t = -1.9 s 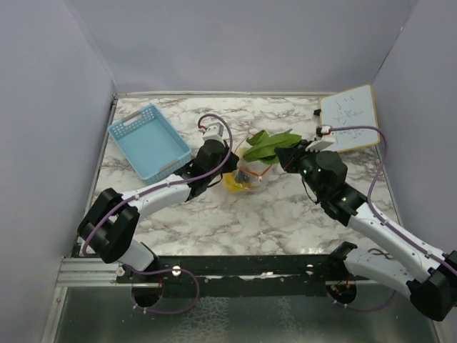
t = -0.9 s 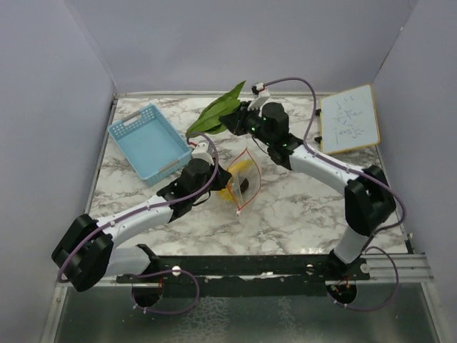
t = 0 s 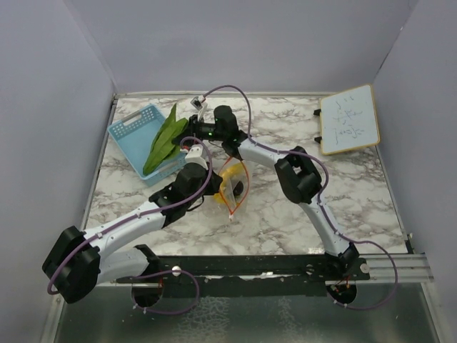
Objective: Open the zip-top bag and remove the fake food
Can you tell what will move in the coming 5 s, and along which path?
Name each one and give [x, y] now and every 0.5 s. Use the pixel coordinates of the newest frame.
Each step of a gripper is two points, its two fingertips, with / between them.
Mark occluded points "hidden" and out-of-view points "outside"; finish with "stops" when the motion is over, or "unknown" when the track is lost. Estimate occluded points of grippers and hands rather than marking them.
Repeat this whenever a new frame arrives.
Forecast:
dark purple mangosteen: [238, 188] [238, 188] [238, 188] [237, 188] [234, 190] [232, 191] [228, 190] [223, 188] [219, 184] [218, 184] [213, 182]
yellow banana bunch: [228, 183] [229, 183] [229, 183] [230, 185] [230, 186] [228, 187] [222, 183] [217, 182] [214, 183] [214, 183] [210, 183]
clear zip-top bag with orange seal: [233, 187] [233, 187] [235, 184] [240, 183] [239, 184] [237, 184] [231, 182] [226, 181] [223, 180] [223, 180] [219, 177]
robot's left gripper: [222, 178]/[222, 178] [221, 178]/[221, 178] [223, 175]/[223, 175] [240, 171]/[240, 171] [245, 172]/[245, 172] [244, 167]/[244, 167] [233, 168]/[233, 168] [232, 170]/[232, 170] [233, 172]/[233, 172] [233, 172]/[233, 172] [230, 175]/[230, 175]
robot's right gripper: [171, 143]/[172, 143] [174, 147]/[182, 141] [231, 139]/[239, 134] [252, 153]/[252, 153] [251, 182]/[252, 181] [238, 190]/[240, 189] [219, 189]/[232, 181] [216, 189]/[231, 181] [207, 180]/[223, 173] [208, 174]/[216, 170] [202, 175]/[214, 169]

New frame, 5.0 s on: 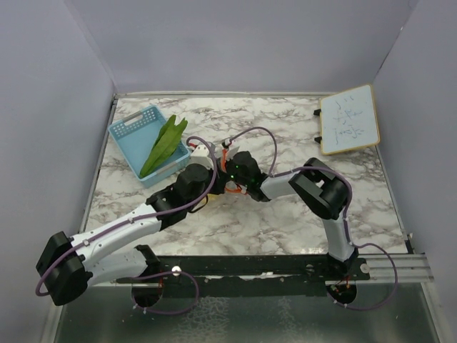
dark purple mangosteen: [213, 182] [212, 183] [219, 179] [233, 170] [237, 163] [226, 153] [208, 133] [189, 114] [174, 137] [167, 151] [164, 157]
yellow banana bunch: [210, 183] [208, 184] [219, 180] [243, 172] [259, 168] [260, 175] [260, 179] [246, 182] [214, 183] [209, 183] [209, 184]
clear zip-top bag with orange seal: [218, 177] [218, 178] [226, 176] [241, 170] [253, 167] [251, 168] [246, 176] [231, 180] [212, 182] stops
robot's left gripper: [229, 175]/[229, 175] [226, 176]/[226, 176] [226, 176]/[226, 176] [226, 175]/[226, 175] [227, 174]/[227, 174] [228, 176]/[228, 176] [224, 173]/[224, 173] [206, 184]/[206, 184] [195, 175]/[195, 175] stops
robot's right gripper: [202, 174]/[213, 169] [204, 178]/[215, 173] [214, 181]/[226, 175] [227, 169]/[240, 163] [229, 166]/[241, 159] [218, 163]/[226, 155] [199, 146]/[207, 138] [177, 113]/[188, 103] [164, 143]/[173, 135] [164, 157]/[172, 150] [164, 158]/[175, 148]

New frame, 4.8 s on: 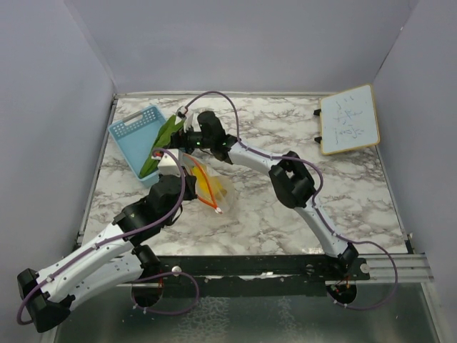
yellow banana bunch: [209, 184] [210, 184] [211, 182] [227, 176] [240, 174] [241, 177] [240, 177] [236, 176] [233, 175] [231, 175] [228, 174]
clear zip-top bag with orange seal: [209, 184] [209, 184] [212, 180] [232, 171] [249, 170] [253, 176] [254, 178] [249, 180] [245, 179] [243, 179] [239, 178]
robot's left gripper: [195, 177]/[195, 177] [195, 178]/[195, 178] [199, 176]/[199, 176] [235, 143]/[235, 143] [252, 165]/[252, 165] [261, 167]/[261, 167] [262, 169]/[262, 169] [255, 173]/[255, 173] [250, 173]/[250, 173] [249, 172]/[249, 172] [244, 171]/[244, 171]
robot's right gripper: [161, 158]/[172, 148] [172, 158]/[178, 153] [190, 139]/[190, 139] [245, 121]/[246, 121] [267, 155]/[268, 154] [263, 182]/[264, 182] [263, 183]/[265, 183] [246, 185]/[257, 184] [239, 185]/[254, 180] [237, 184]/[250, 178] [229, 181]/[240, 175]

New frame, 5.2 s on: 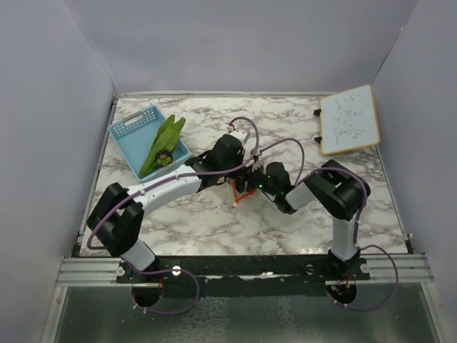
yellow banana bunch: [226, 173] [226, 173] [226, 174] [227, 176] [227, 182] [224, 189] [221, 189] [223, 186] [228, 179] stops
clear zip-top bag with orange seal: [236, 177] [237, 178] [239, 177] [243, 179] [242, 185] [239, 188] [236, 188] [236, 187] [239, 186] [240, 184] [234, 184]
robot's left gripper: [242, 170]/[242, 170] [250, 170]/[250, 170] [256, 166]/[256, 166] [259, 165]/[259, 165] [264, 174]/[264, 174] [260, 177]/[260, 177] [254, 174]/[254, 174] [249, 172]/[249, 172] [231, 171]/[248, 175] [203, 186]/[222, 185] [195, 191]/[214, 187]
robot's right gripper: [227, 179]/[235, 175] [232, 178]/[234, 177] [233, 172]/[234, 171] [232, 163]/[233, 162] [226, 177]/[236, 176] [224, 193]/[234, 187] [222, 203]/[230, 192] [227, 201]/[230, 198] [228, 198]/[230, 195] [228, 197]/[230, 195] [226, 194]/[227, 192]

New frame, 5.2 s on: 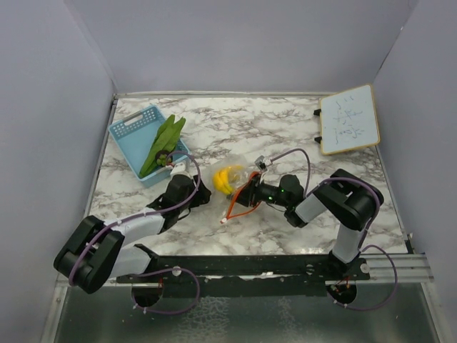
yellow banana bunch: [228, 179] [228, 182] [233, 183] [240, 183] [240, 180] [240, 175] [240, 171] [241, 169] [238, 166] [230, 152] [208, 134]
clear zip-top bag with orange seal: [232, 184] [232, 183] [237, 184] [243, 185] [243, 181] [243, 177] [242, 173] [247, 166] [255, 162] [256, 168] [257, 169]
robot's left gripper: [198, 194]/[210, 191] [207, 187]/[207, 187] [201, 183]/[202, 183] [199, 179]/[215, 176] [206, 186]/[219, 185] [209, 180]/[222, 180] [203, 177]/[215, 177] [201, 177]/[210, 174] [203, 178]/[210, 175] [205, 162]/[214, 165] [181, 159]/[194, 157]
robot's right gripper: [227, 196]/[228, 194] [228, 197]/[229, 195] [236, 200]/[237, 198] [240, 200]/[242, 198] [243, 194]/[244, 192] [243, 194]/[244, 192] [244, 187]/[244, 185] [246, 189]/[247, 186] [245, 187]/[245, 184] [237, 165]/[237, 162] [215, 147]/[216, 144]

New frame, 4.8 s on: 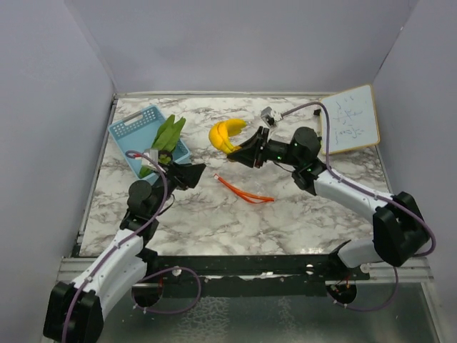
yellow banana bunch: [226, 136] [181, 132] [152, 132] [147, 132] [145, 134] [145, 135] [144, 136] [144, 136] [145, 136] [149, 137] [158, 137]
clear zip-top bag with orange seal: [257, 169] [257, 169] [257, 169] [257, 169] [257, 169] [257, 169] [258, 169] [273, 158] [281, 152] stops
light blue plastic basket: [149, 145] [149, 145] [149, 145] [149, 145] [149, 145] [149, 145] [149, 145] [149, 145] [149, 145] [151, 143] [159, 142]
robot's left gripper: [192, 163]/[204, 163] [166, 163]/[179, 158] [143, 163]/[159, 156] [150, 168]/[167, 159] [157, 146]/[175, 137] [158, 156]/[175, 146] [161, 159]/[179, 150] [161, 161]/[180, 152] [174, 153]/[191, 148] [187, 152]/[189, 152] [186, 164]/[195, 163]
robot's right gripper: [228, 154]/[229, 151] [180, 153]/[181, 150] [153, 150]/[155, 147] [155, 164]/[163, 146] [177, 150]/[185, 132] [223, 163]/[231, 154] [241, 183]/[247, 179] [264, 165]/[271, 163] [273, 146]/[281, 142] [279, 160]/[287, 156] [276, 164]/[284, 161]

